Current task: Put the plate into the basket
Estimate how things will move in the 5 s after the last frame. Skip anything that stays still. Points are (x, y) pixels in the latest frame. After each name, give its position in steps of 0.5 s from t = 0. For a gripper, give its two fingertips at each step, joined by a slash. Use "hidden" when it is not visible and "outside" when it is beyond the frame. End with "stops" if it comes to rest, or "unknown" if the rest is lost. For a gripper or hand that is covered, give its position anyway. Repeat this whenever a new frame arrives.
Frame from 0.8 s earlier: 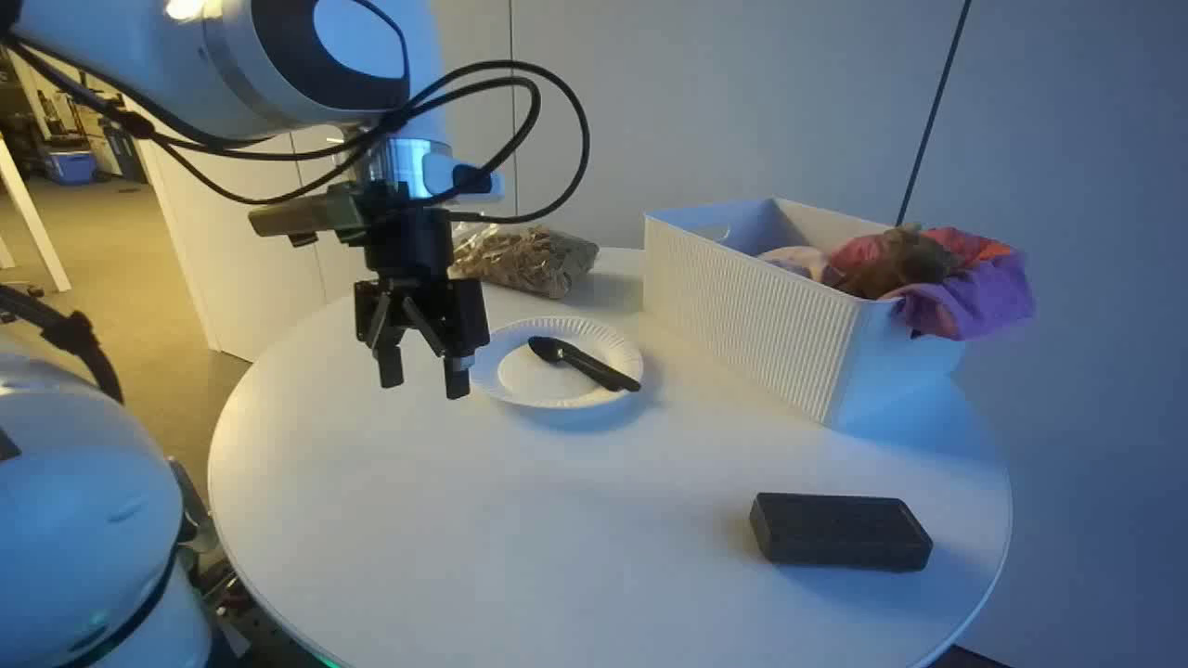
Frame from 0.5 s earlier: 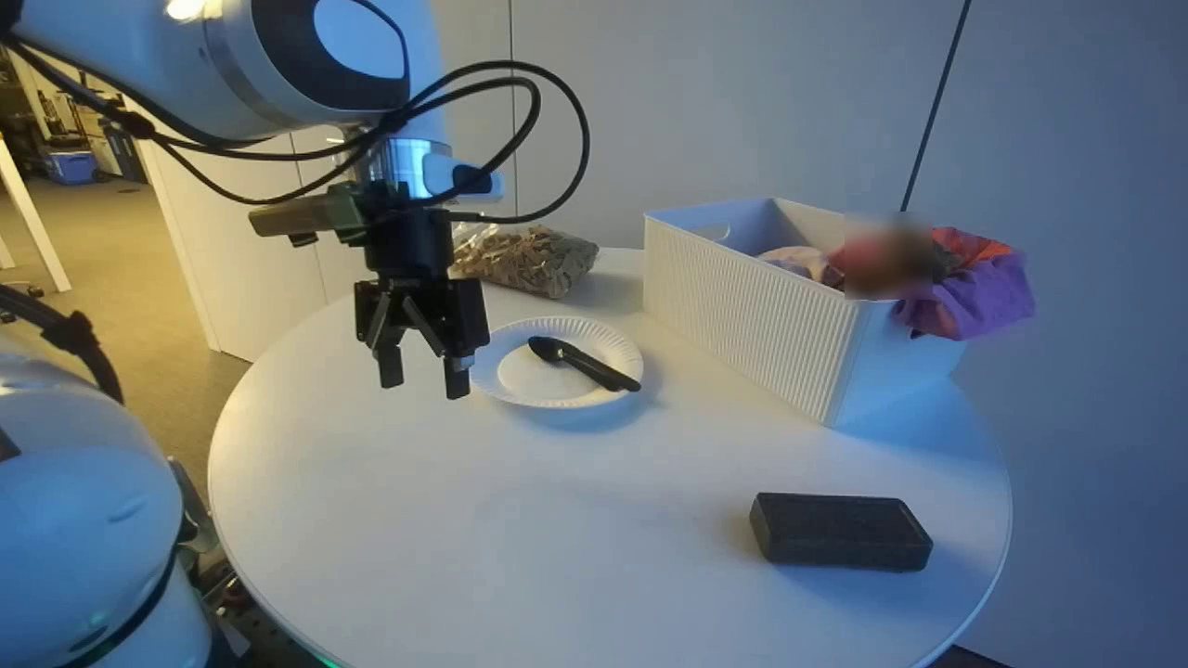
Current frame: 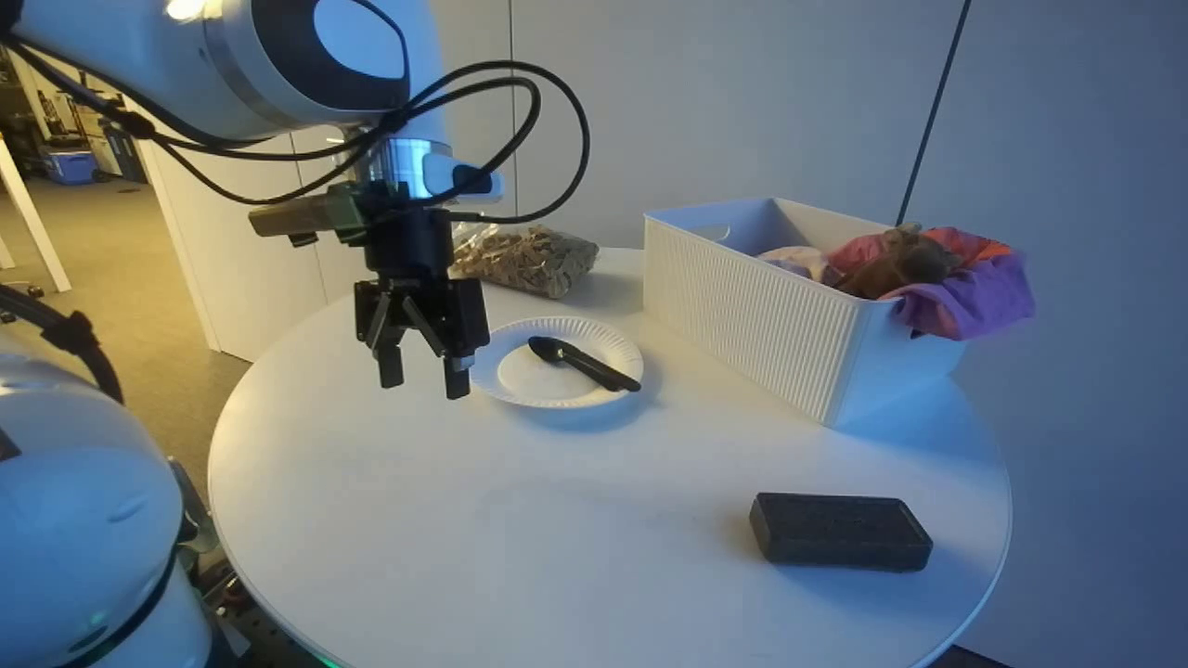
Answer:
white paper plate: (555, 362) (555, 362) (555, 362) (555, 362) (555, 362) (555, 362) (554, 361) (550, 353) (547, 340) (549, 333) (555, 310)
black plastic spoon: (574, 362) (574, 362) (574, 362) (574, 362) (574, 362) (574, 362) hidden hidden (551, 341) (559, 327) (561, 307)
gripper: (462, 394)/(399, 387) (465, 396)/(401, 387) (486, 386)/(419, 361) (489, 388)/(423, 348) (484, 393)/(417, 351) (543, 394)/(482, 353) (576, 451)/(526, 398) (541, 401)/(497, 345) (539, 391)/(521, 363) (550, 376)/(548, 372) (538, 357)/(536, 352)

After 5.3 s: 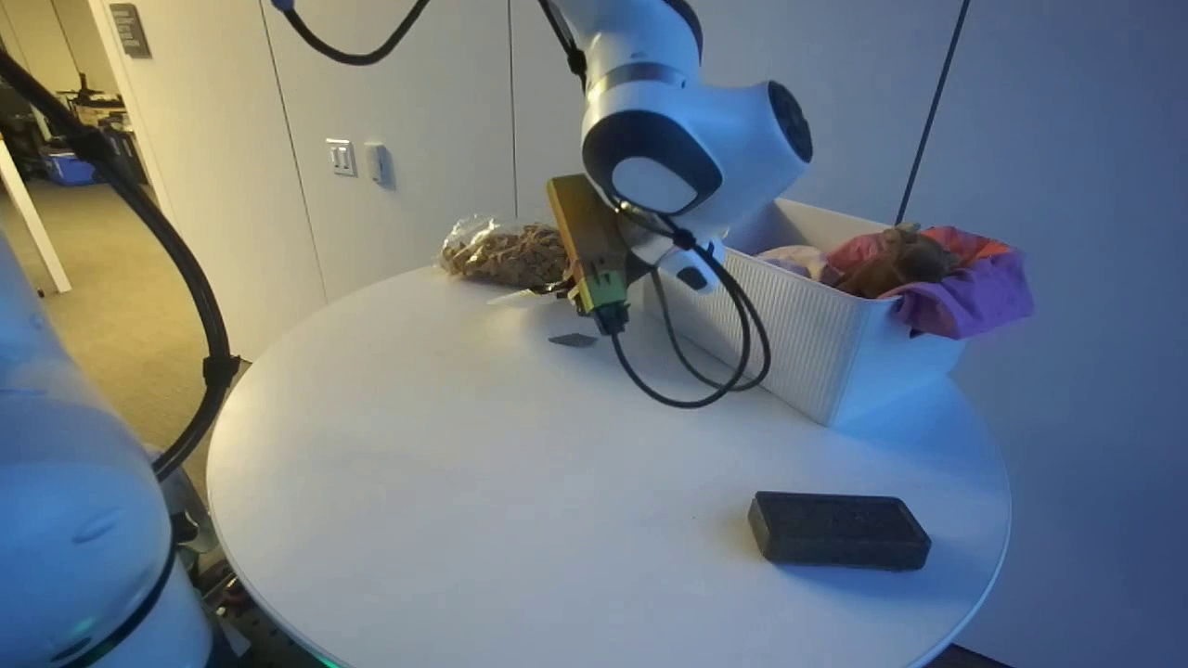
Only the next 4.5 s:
white paper plate: (564, 289) (578, 274) (538, 238) (530, 201) (564, 117) hidden hidden (843, 166) (819, 258) (819, 258)
black plastic spoon: (562, 288) (488, 288) stops
black plastic knife: hidden (574, 271) (513, 228) (503, 189) (543, 122) (553, 244) (561, 349) stops
gripper: (559, 306)/(558, 301) (582, 298)/(581, 293) (540, 270)/(540, 265) (538, 246)/(537, 240) (581, 144)/(580, 138) (668, 112)/(667, 106) (772, 151)/(772, 145) (823, 174)/(823, 168) (798, 219)/(790, 183) (741, 234)/(711, 184)

